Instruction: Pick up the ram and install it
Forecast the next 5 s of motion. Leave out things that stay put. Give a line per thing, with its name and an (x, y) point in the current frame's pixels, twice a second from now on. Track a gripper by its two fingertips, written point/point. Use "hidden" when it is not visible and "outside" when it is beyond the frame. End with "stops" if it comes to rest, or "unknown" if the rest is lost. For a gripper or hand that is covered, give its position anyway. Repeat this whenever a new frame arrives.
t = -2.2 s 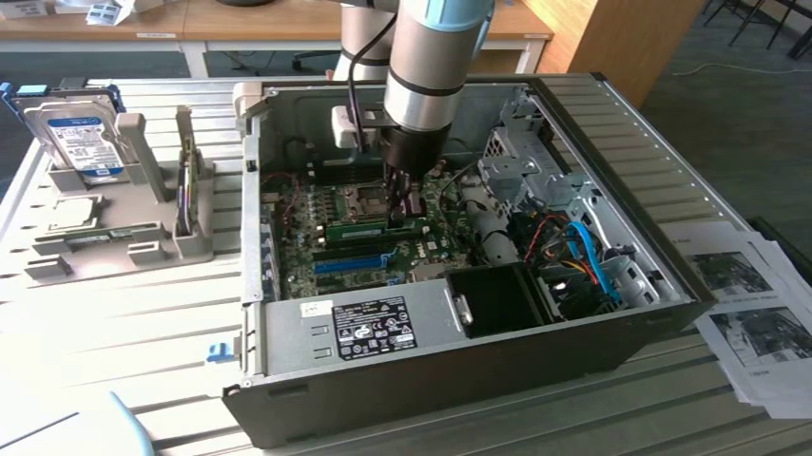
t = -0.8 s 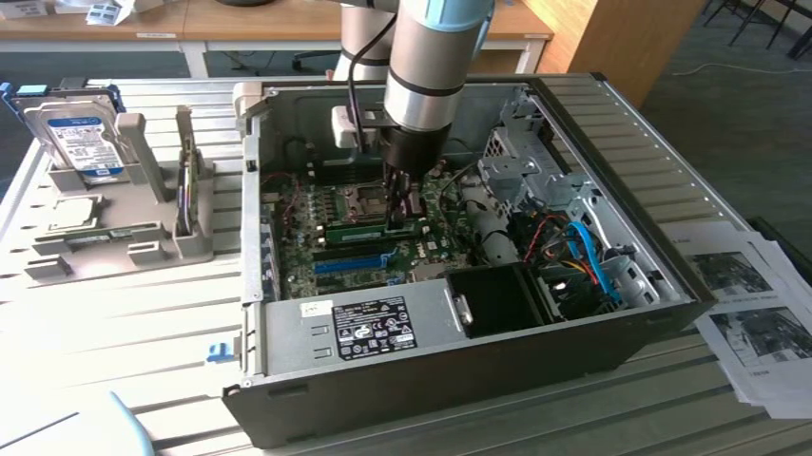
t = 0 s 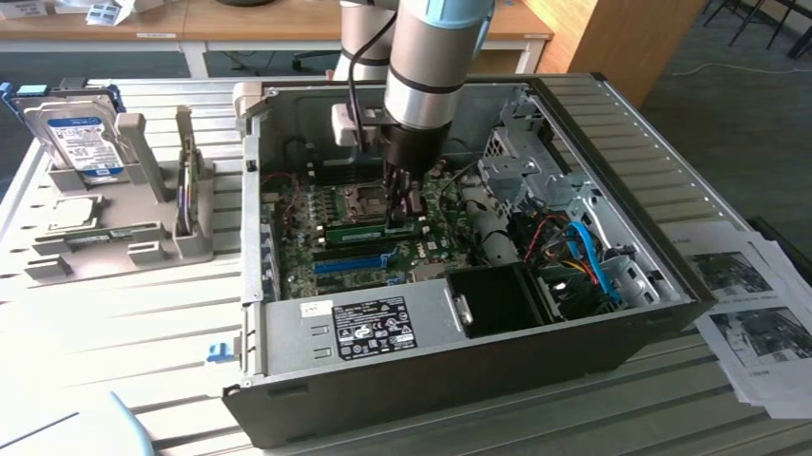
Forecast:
black robot gripper: (395, 228)/(393, 222) (395, 225)/(394, 219) (396, 223)/(394, 216) (396, 220)/(395, 213) (397, 217)/(396, 211) (398, 214)/(396, 208) (398, 212)/(396, 205) (398, 209)/(397, 202) (399, 206)/(398, 200) (400, 203)/(398, 196) (400, 199)/(398, 193)

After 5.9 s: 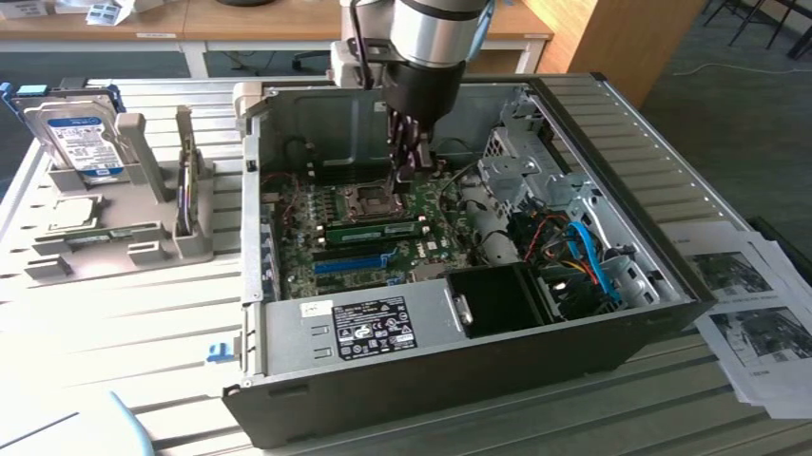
black robot gripper: (401, 193)/(400, 186) (401, 189)/(400, 182) (402, 184)/(400, 178) (402, 181)/(401, 174) (402, 178)/(401, 172) (403, 174)/(402, 168) stops

